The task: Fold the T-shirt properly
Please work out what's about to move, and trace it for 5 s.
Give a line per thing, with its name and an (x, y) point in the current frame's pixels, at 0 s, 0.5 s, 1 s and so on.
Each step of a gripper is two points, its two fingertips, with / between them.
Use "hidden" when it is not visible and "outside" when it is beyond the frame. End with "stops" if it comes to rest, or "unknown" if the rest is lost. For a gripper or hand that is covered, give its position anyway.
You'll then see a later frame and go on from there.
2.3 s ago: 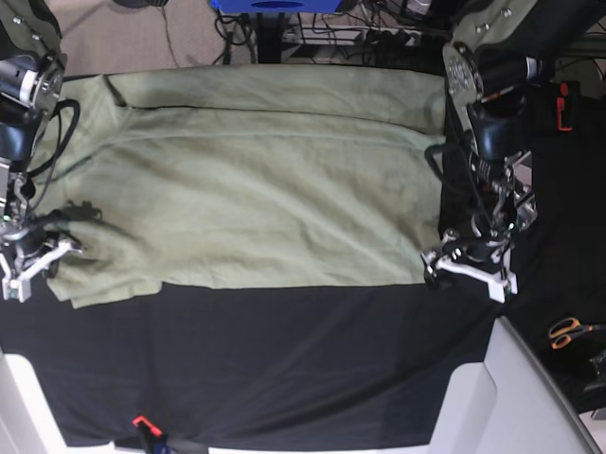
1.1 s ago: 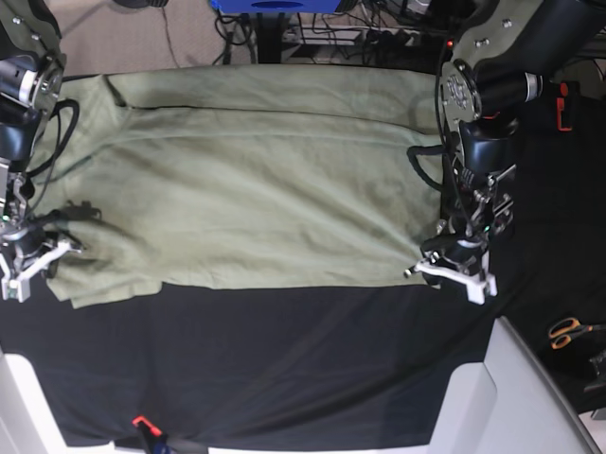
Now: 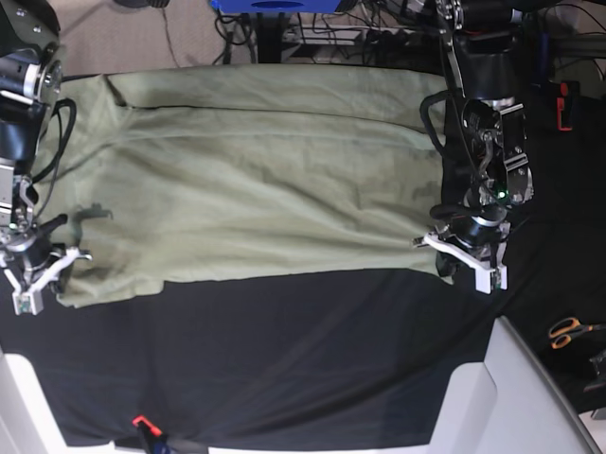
light green T-shirt: (230, 175) (224, 165) (219, 154) (221, 153) (225, 158) (225, 163) (225, 168) (223, 170) (219, 162) (216, 154) (214, 148)
robot's left gripper: (444, 274)/(442, 274) (446, 248)/(445, 248) (470, 216)/(469, 216) (465, 223)/(464, 223) (464, 256)/(463, 256) (464, 261)/(462, 261) (456, 269)/(455, 269) (452, 271)/(450, 271) (453, 254)/(451, 254) (448, 191)/(447, 191) (441, 172)/(439, 171)
robot's right gripper: (61, 295)/(60, 295) (46, 272)/(45, 272) (42, 236)/(40, 236) (18, 247)/(17, 247) (17, 250)/(16, 251) (27, 281)/(26, 281) (3, 292)/(2, 292) (5, 283)/(4, 283) (11, 268)/(9, 268) (29, 222)/(28, 222) (44, 200)/(17, 202)

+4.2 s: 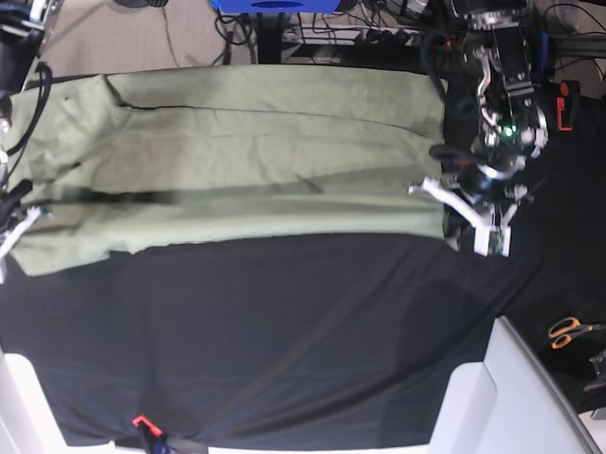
light green T-shirt: (217, 158) (215, 152) (213, 145) (213, 142) (213, 139) (214, 137) stops
robot's left gripper: (451, 237)/(450, 237) (445, 180)/(444, 179) (441, 171)/(439, 171) (439, 169)/(438, 169) (437, 162)/(436, 162) (440, 167)/(438, 167) (442, 161)/(441, 161) (445, 152)/(444, 152) (436, 158)/(435, 158) (440, 165)/(435, 165) (505, 204)/(453, 203)
robot's right gripper: (11, 250)/(9, 250) (31, 207)/(29, 207) (34, 245)/outside (85, 255)/(48, 259) (68, 253)/(67, 253) (34, 238)/(33, 238) (44, 164)/(42, 165) (49, 143)/(48, 144) (61, 115)/(57, 115) (19, 161)/outside (48, 219)/(18, 218)

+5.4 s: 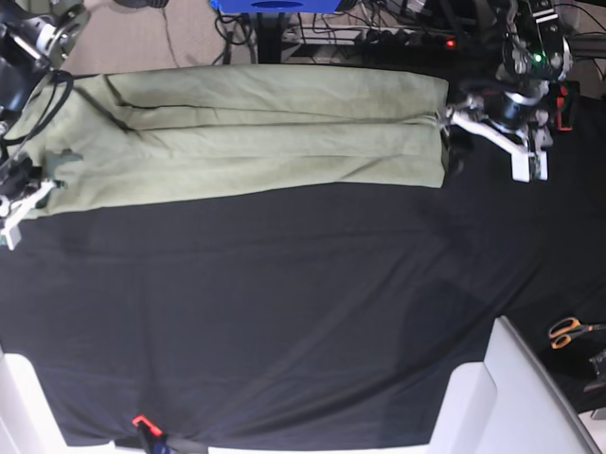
light green T-shirt: (212, 134) (213, 135) (213, 135) (213, 135) (219, 136) (245, 140) (256, 140) (241, 140) (231, 140) (228, 141) (222, 142)
robot's left gripper: (498, 167)/(450, 172) (504, 158)/(455, 160) (469, 147)/(422, 140) (449, 155)/(409, 158) (434, 144)/(429, 145) (490, 166)/(487, 167) (462, 165)/(458, 165) (360, 181)/(355, 180) (285, 152)/(281, 150) (283, 164)/(278, 162) (253, 166)/(249, 164)
robot's right gripper: (43, 209)/(42, 209) (14, 217)/(12, 216) (2, 208)/(1, 208) (15, 194)/(14, 194) (14, 195)/(13, 194) (24, 187)/(23, 187) stops

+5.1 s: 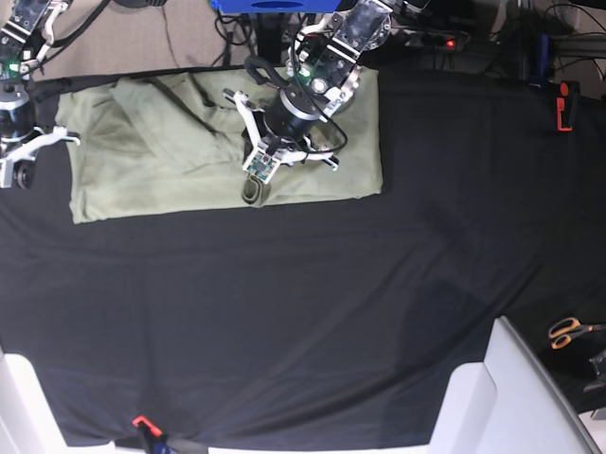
robot's left gripper: (252, 166)/(248, 164) (242, 162)/(238, 159) (240, 165)/(219, 147) (208, 179)/(183, 151) (317, 161)/(317, 161) (329, 193)/(329, 193) (455, 133)/(455, 133) (448, 109)/(448, 109) (443, 125)/(443, 125) stops
robot's right gripper: (23, 189)/(22, 189) (24, 190)/(23, 190) (24, 190)/(23, 190) (24, 190)/(23, 190) (45, 202)/(43, 202) (44, 198)/(42, 198) (48, 191)/(9, 181) (66, 169)/(36, 152) (115, 174)/(84, 165) (122, 161)/(97, 153) (122, 159)/(97, 151)

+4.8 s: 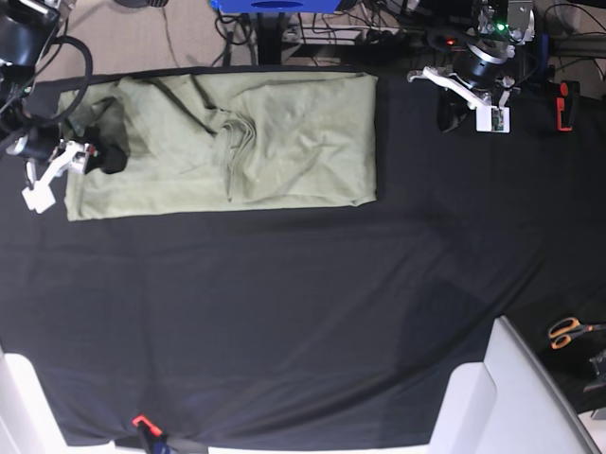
light green T-shirt: (220, 144) (220, 142) (173, 147) (145, 151) (161, 150) (183, 149) (201, 148) (207, 147) stops
robot's left gripper: (444, 129)/(444, 129) (444, 130)/(444, 130) (445, 130)/(445, 130) (444, 130)/(444, 130) (445, 131)/(445, 131) (445, 142)/(445, 142) (445, 133)/(445, 133) stops
robot's right gripper: (122, 161)/(97, 153) (115, 142)/(107, 139) (78, 156)/(76, 155) (30, 178)/(28, 177) (56, 189)/(53, 188) (134, 171)/(131, 171) (195, 164)/(191, 164) (223, 157)/(219, 157) (250, 170)/(212, 174) (326, 119)/(291, 137) (224, 198)/(223, 198)

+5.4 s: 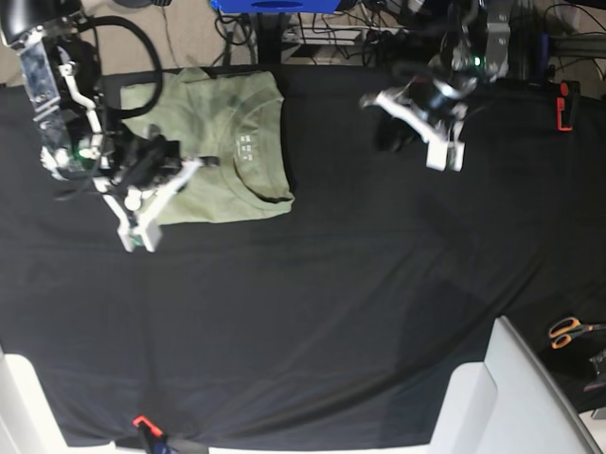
light green T-shirt: (206, 149) (206, 149) (206, 149) (205, 149) (204, 149) (224, 147) (244, 149) (247, 158) (236, 158) (216, 138) (224, 152)
robot's left gripper: (385, 147)/(382, 147) (306, 129)/(280, 117) (290, 157)/(253, 143) (258, 171)/(223, 152) (246, 155)/(241, 153) (260, 173)/(256, 169) (286, 175)/(283, 169) (276, 215)/(275, 208) (257, 213)/(260, 206) (220, 191)/(223, 184) (258, 233)/(261, 227)
robot's right gripper: (187, 190)/(186, 190) (170, 184)/(170, 184) (170, 184)/(170, 184) (169, 192)/(169, 192) (157, 184)/(156, 184) (157, 186)/(156, 186) (147, 193)/(146, 193) (137, 198)/(136, 198) (114, 205)/(113, 204) (109, 195)/(109, 195) (87, 196)/(87, 196)

